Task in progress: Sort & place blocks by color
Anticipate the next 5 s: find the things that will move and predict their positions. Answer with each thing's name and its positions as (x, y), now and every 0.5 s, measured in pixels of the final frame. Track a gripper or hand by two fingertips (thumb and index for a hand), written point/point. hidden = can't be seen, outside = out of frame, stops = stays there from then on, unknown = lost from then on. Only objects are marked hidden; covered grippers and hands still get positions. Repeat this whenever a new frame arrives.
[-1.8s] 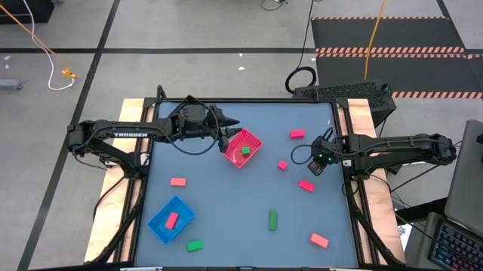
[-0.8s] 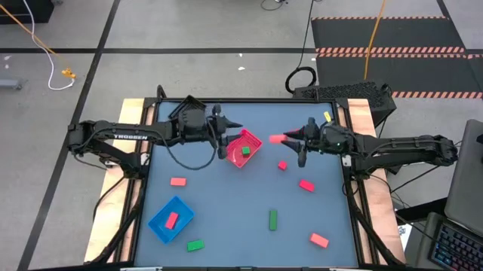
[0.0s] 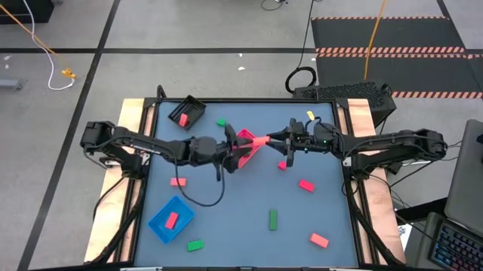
salmon red rectangular block: (261, 141) (262, 135) (261, 135) (259, 137) (258, 138) (258, 138) (258, 138) (263, 146) (271, 161) (278, 176) (280, 182)
small red cube: (282, 165) (282, 165) (282, 165) (282, 165) (282, 165) (282, 165) (282, 165) (286, 167) (292, 170) (297, 174) hidden
robot's left gripper: (253, 141)/(253, 148) (252, 136)/(253, 148) (251, 129)/(254, 147) (257, 133)/(259, 146) (257, 135)/(259, 144) (257, 136)/(258, 142) (257, 135)/(258, 142) (256, 135)/(257, 141) (254, 133)/(255, 137) (252, 132)/(252, 132) (254, 138)/(254, 140)
robot's right gripper: (266, 141)/(267, 136) (266, 136)/(268, 131) (266, 136)/(268, 131) (263, 138)/(264, 133) (263, 138)/(264, 133) (263, 138)/(264, 133) (263, 139)/(264, 134) (263, 140)/(264, 134) (263, 140)/(264, 133) (263, 140)/(264, 133) (275, 152)/(277, 146)

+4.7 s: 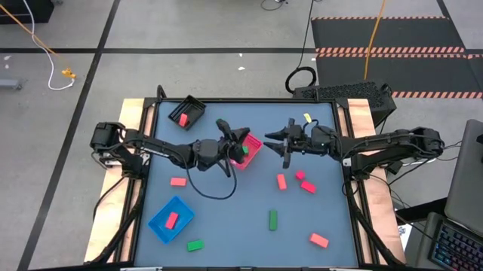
salmon red rectangular block: (281, 181) (279, 182) (278, 182) (278, 180) (276, 176) (272, 173) (269, 168) (265, 157) (259, 158) (257, 160) (257, 162)
robot's left gripper: (249, 129)/(250, 131) (260, 148)/(260, 148) (257, 130)/(258, 138) (254, 136)/(255, 149) (253, 142)/(255, 156) (253, 142)/(254, 156) (252, 142)/(253, 156) (256, 150)/(255, 164) (257, 150)/(255, 165) (258, 151)/(257, 166) (258, 155)/(257, 165)
robot's right gripper: (263, 142)/(265, 136) (281, 168)/(282, 162) (281, 181)/(282, 174) (274, 191)/(278, 180) (270, 183)/(276, 173) (278, 177)/(281, 171) (267, 171)/(269, 165) (266, 156)/(268, 150) (259, 165)/(259, 159) stops

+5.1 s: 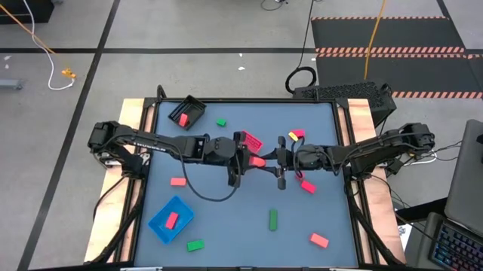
salmon red rectangular block: (257, 162) (253, 154) (244, 140) (218, 117) hidden hidden (182, 118) hidden (180, 117) stops
robot's left gripper: (259, 157)/(257, 166) (258, 153)/(258, 161) (245, 134)/(246, 141) (213, 111)/(216, 117) (194, 100)/(198, 104) (185, 97)/(193, 102) (189, 98)/(196, 103) (213, 114)/(216, 122) (218, 117)/(220, 125) stops
robot's right gripper: (257, 166)/(258, 159) (257, 165)/(258, 156) (262, 160)/(265, 151) (263, 161)/(265, 152) (263, 161)/(265, 152) (263, 161)/(265, 152) (263, 161)/(265, 152) (262, 160)/(264, 151) stops

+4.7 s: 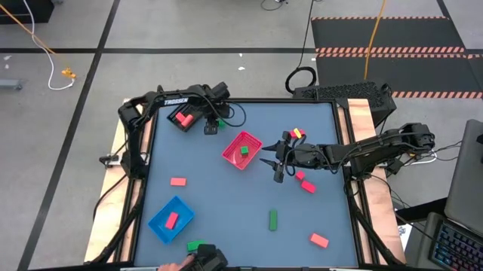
small green block: (221, 122) (222, 123) (226, 124) (227, 125) hidden hidden hidden hidden hidden (235, 156) (235, 156)
human hand: (189, 269)/(192, 257) (192, 269)/(196, 256) (199, 269)/(203, 257) (202, 269)/(206, 259) (201, 269)/(205, 261) outside outside outside outside outside outside
robot's left gripper: (216, 119)/(216, 126) (219, 116)/(219, 124) (225, 118)/(224, 126) (225, 122)/(224, 130) (227, 123)/(226, 128) (224, 118)/(223, 124) (237, 141)/(235, 147) (235, 143)/(233, 155) (233, 130)/(233, 145) (234, 146)/(233, 157) (219, 156)/(220, 166)
robot's right gripper: (259, 158)/(262, 149) (259, 158)/(262, 149) (259, 158)/(262, 149) (259, 158)/(262, 149) (259, 158)/(262, 149) (259, 158)/(262, 149) (260, 159)/(262, 150) (260, 159)/(262, 150) (260, 159)/(262, 150) (258, 171)/(259, 162) (256, 176)/(256, 167)

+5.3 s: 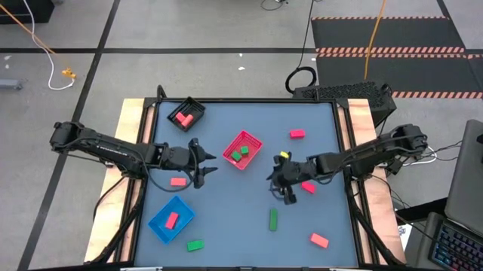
long green block: (273, 220) (273, 220) (273, 220) (274, 220) (274, 220) (272, 213) (259, 178) (248, 151) (245, 155) stops
robot's right gripper: (268, 189)/(266, 180) (275, 211)/(270, 202) (276, 225)/(267, 215) (277, 226)/(267, 217) (275, 224)/(268, 214) (276, 224)/(273, 219) (260, 199)/(258, 194) (246, 150)/(246, 145) (243, 145)/(243, 138) (244, 144)/(246, 134) (275, 161)/(278, 152)

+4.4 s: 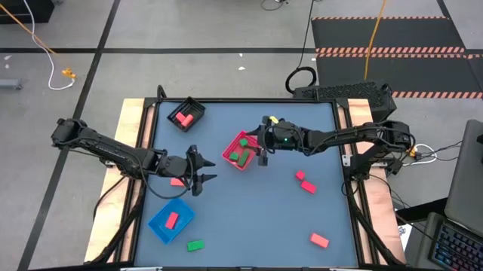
small red cube: (300, 175) hidden hidden hidden hidden hidden hidden (240, 157) (236, 161) stops
robot's left gripper: (216, 166)/(217, 176) (215, 166)/(217, 176) (215, 165)/(217, 175) (215, 165)/(217, 175) (215, 165)/(217, 175) (215, 165)/(217, 175) (221, 164)/(221, 175) (222, 157)/(224, 168) (227, 155)/(231, 170) (229, 158)/(233, 175) (242, 158)/(245, 171)
robot's right gripper: (243, 145)/(244, 135) (267, 157)/(269, 148) (286, 173)/(290, 165) (294, 175)/(299, 167) (297, 178)/(302, 170) (299, 178)/(302, 174) (262, 175)/(264, 170) (240, 163)/(240, 158) (236, 166)/(236, 161) stops

